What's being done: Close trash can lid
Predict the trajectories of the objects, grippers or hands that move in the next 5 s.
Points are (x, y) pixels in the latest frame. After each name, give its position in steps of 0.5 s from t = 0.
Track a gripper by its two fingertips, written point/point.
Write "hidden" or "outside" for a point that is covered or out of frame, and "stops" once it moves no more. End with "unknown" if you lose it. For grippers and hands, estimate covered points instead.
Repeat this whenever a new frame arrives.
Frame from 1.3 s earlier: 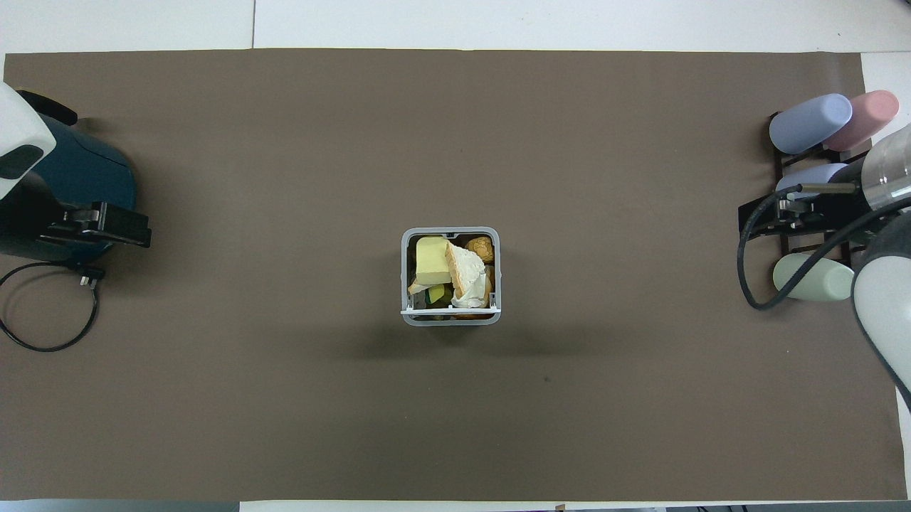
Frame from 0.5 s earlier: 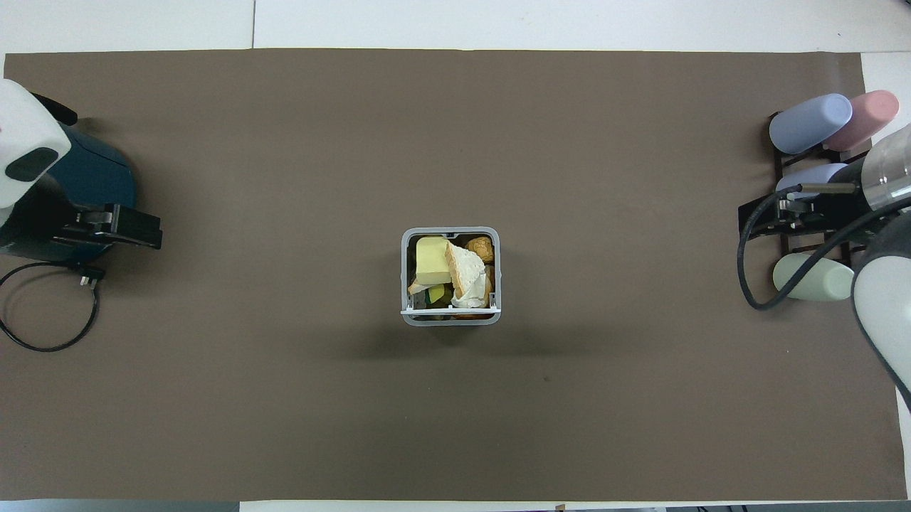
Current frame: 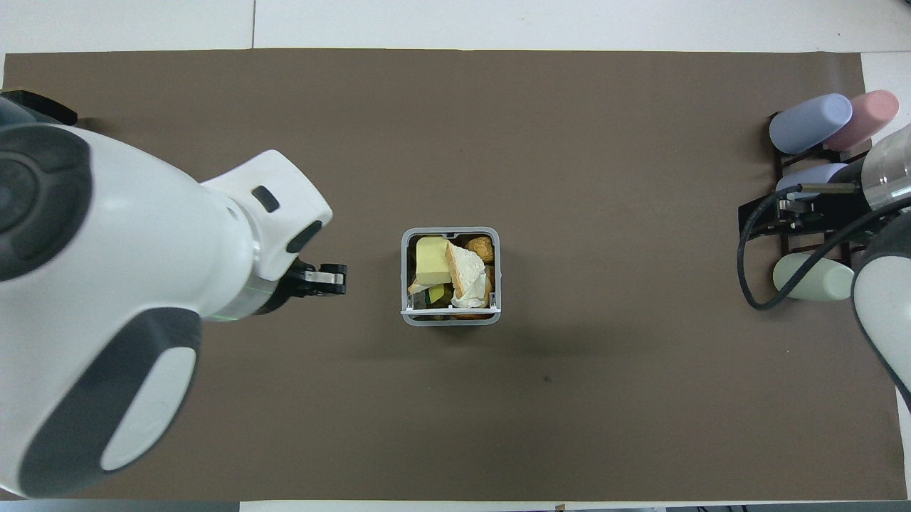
white trash can lid: (450, 313) (450, 313) (450, 313) (450, 310) (450, 299) (450, 284) (450, 279) stops
robot's left gripper: (317, 282)/(299, 282) (427, 336)/(427, 336) (435, 333)/(435, 333) (443, 313)/(442, 313) (438, 284)/(438, 284) (443, 261)/(442, 261) (441, 246)/(440, 246) stops

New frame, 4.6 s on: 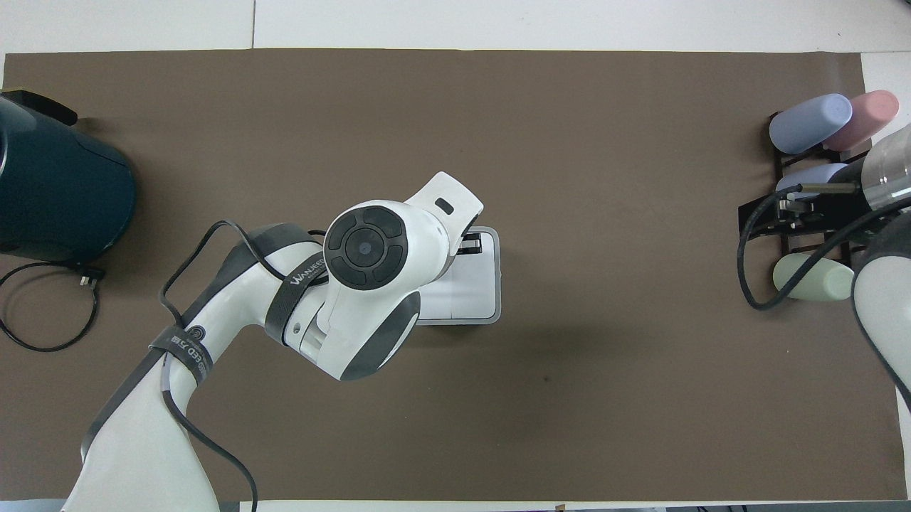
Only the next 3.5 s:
robot's left gripper: (446, 243)/(445, 243) (446, 243)/(445, 243) (434, 240)/(433, 241) (393, 221)/(392, 221) (291, 202)/(257, 205) (134, 220)/(56, 224) (105, 231)/(20, 234) (121, 237)/(39, 240)

